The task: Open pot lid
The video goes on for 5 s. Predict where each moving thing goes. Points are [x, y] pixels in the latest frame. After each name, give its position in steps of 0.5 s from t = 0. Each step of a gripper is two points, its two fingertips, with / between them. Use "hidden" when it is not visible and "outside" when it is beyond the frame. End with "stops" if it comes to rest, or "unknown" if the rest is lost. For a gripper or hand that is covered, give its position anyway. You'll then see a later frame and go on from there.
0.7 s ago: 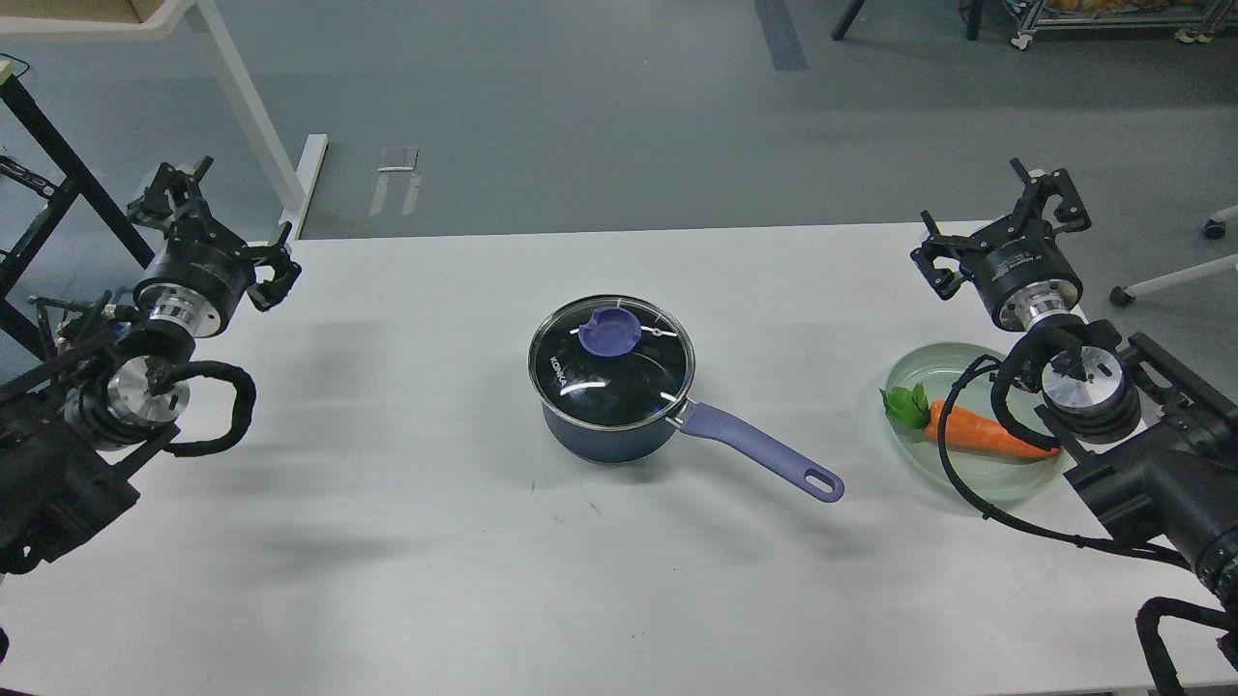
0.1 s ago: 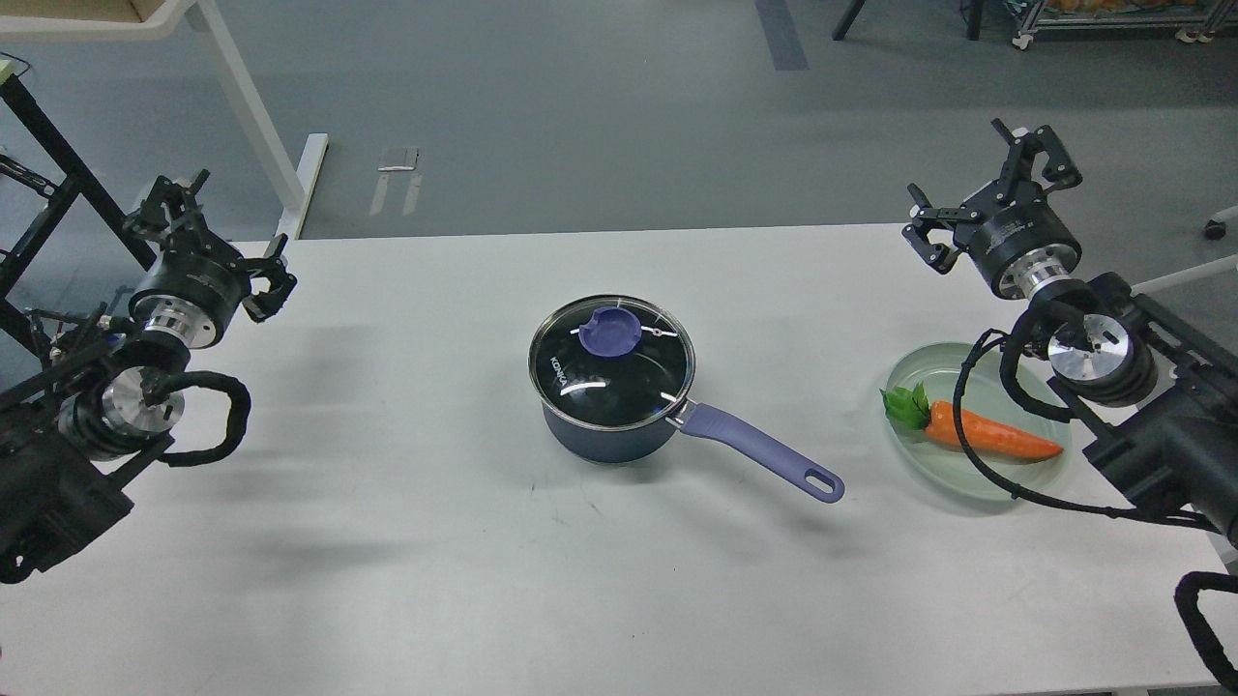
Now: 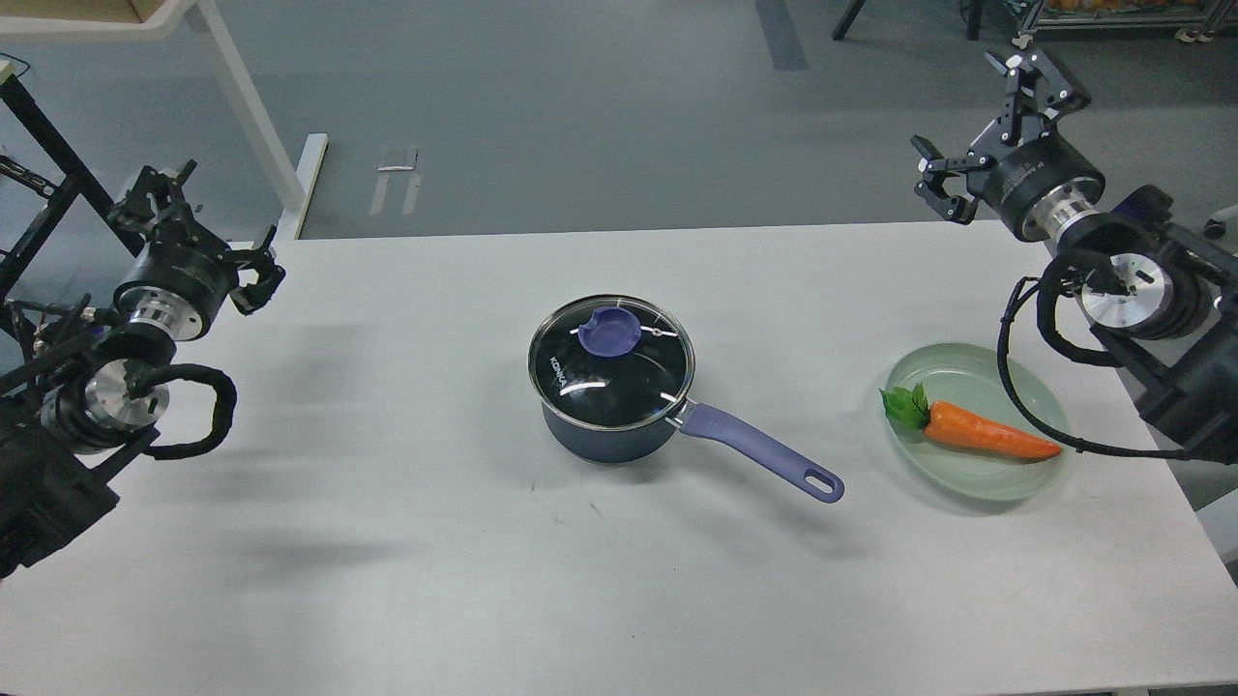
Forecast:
glass lid with purple knob: [611, 360] [611, 360] [611, 360] [611, 360] [611, 360] [611, 360] [611, 360] [612, 358] [615, 350] [583, 287] [436, 332]
robot's left gripper: [193, 168]/[266, 227] [193, 157]/[266, 218] [203, 151]/[276, 213] [205, 145]/[276, 208] [237, 119]/[299, 190] [415, 37]/[426, 118] [640, 221]/[586, 211] [652, 353]/[606, 300] [639, 357]/[616, 329] [601, 273]/[580, 250] [316, 322]/[289, 314]
robot's right gripper: [996, 56]/[927, 133] [786, 109]/[828, 165] [723, 382]/[777, 349] [723, 470]/[753, 437] [728, 464]/[742, 448] [734, 457]/[743, 447] [734, 453]/[742, 445] [732, 454]/[739, 446] [731, 451]/[738, 443] [733, 445]/[741, 437] [738, 443]/[746, 435]

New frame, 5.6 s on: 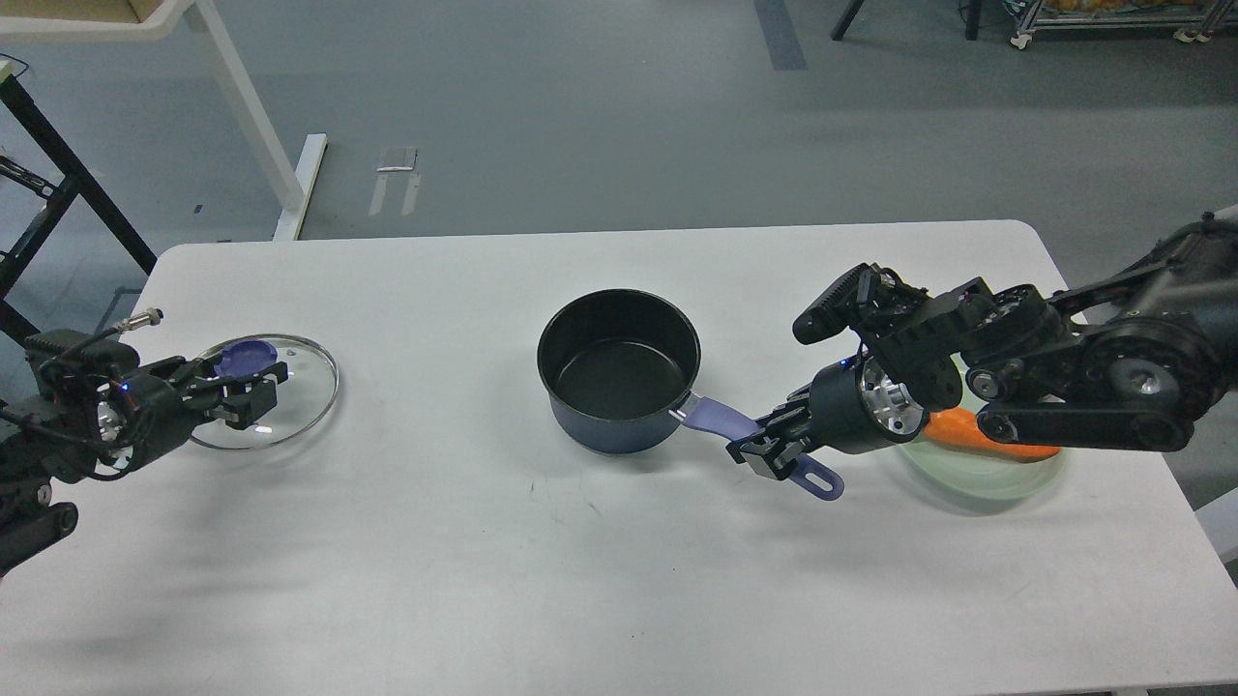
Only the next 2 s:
robot's left gripper: [281, 370]/[247, 361] [290, 379]/[232, 363] [257, 272]/[192, 279] [198, 104]/[182, 167] [312, 59]/[345, 136]
robot's right gripper: [738, 447]/[746, 439] [734, 453]/[752, 435] [719, 449]/[767, 404] [743, 196]/[801, 203] [947, 28]/[916, 116]

